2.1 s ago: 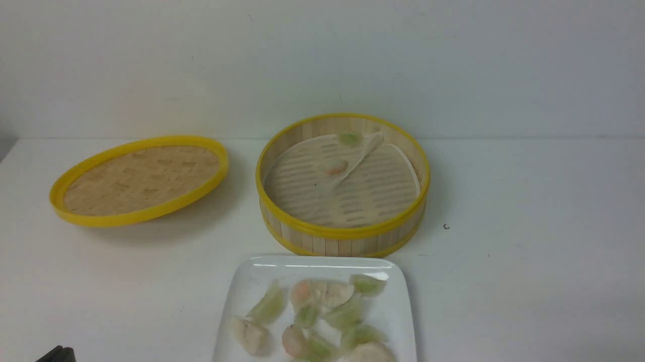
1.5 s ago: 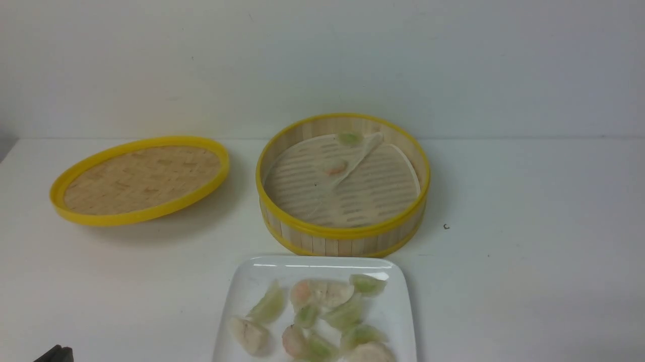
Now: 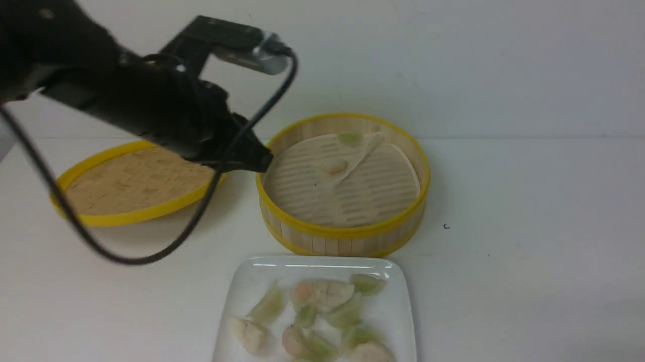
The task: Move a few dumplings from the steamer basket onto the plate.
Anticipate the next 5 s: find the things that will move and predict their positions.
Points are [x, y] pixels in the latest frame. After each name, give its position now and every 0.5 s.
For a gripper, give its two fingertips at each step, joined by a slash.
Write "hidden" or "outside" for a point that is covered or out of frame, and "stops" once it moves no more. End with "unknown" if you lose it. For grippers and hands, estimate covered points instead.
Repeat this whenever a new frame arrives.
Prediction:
pink dumpling: [335, 167] hidden hidden [345, 160] hidden hidden hidden [329, 354] stops
robot's left gripper: [266, 161]/[266, 161] [323, 154]/[325, 156] [326, 157]/[346, 175] [341, 121]/[358, 137] [341, 161]/[348, 168] [310, 107]/[320, 113] [313, 330]/[322, 340] [323, 248]/[353, 276] [315, 122]/[315, 122] [336, 130]/[340, 136] [340, 142]/[351, 162]

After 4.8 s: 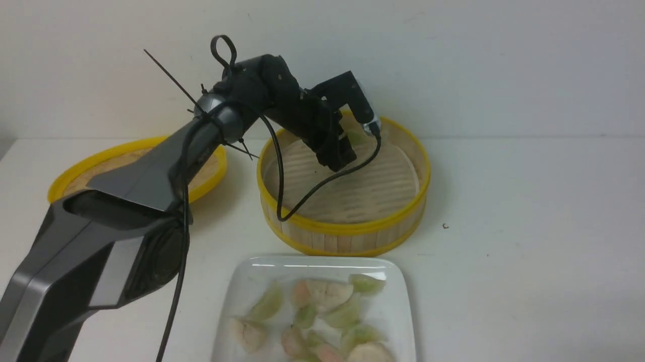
green dumpling: [353, 137] [342, 148] hidden hidden hidden hidden hidden hidden hidden hidden hidden
bamboo steamer basket: [344, 184] [341, 187] [341, 187] [341, 187] [341, 186] [342, 186] [342, 185] [342, 184] [342, 186] [342, 198] [343, 204]
white square plate: [315, 320] [315, 320] [315, 320] [315, 320] [315, 320] [315, 320] [315, 320] [315, 320] [315, 322] [318, 333] [319, 340]
robot's left gripper: [340, 135]/[350, 156] [325, 175]/[326, 176] [330, 157]/[330, 157] [343, 137]/[349, 147] [342, 127]/[354, 146] [342, 151]/[342, 151] [343, 125]/[343, 125] [346, 122]/[353, 147] [343, 135]/[351, 148] [329, 165]/[329, 165] [332, 140]/[332, 140]

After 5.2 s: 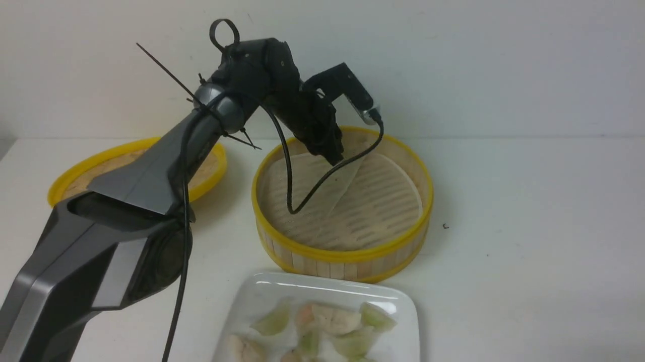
green dumpling: hidden hidden hidden hidden hidden [320, 142] [312, 227] [304, 312] [304, 337] stops
robot's left gripper: [330, 142]/[336, 151] [330, 142]/[343, 161] [328, 151]/[331, 156] [330, 121]/[334, 126] [331, 51]/[338, 54] [305, 215]/[313, 218] [303, 319]/[310, 324] [290, 315]/[316, 332] [241, 191]/[242, 191] [104, 248]/[104, 248] [6, 303]/[6, 303]

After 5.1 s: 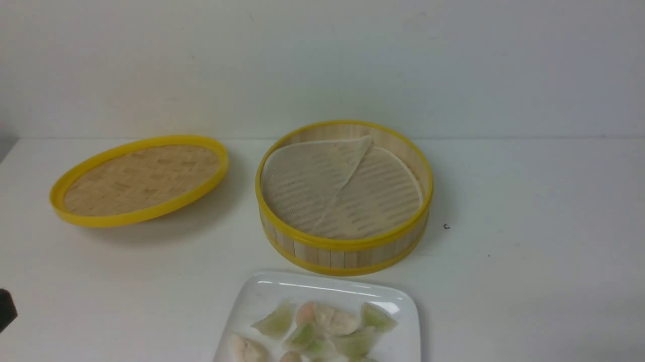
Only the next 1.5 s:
robot's left gripper: [4, 304]/[4, 304] [25, 316]/[25, 316] outside outside

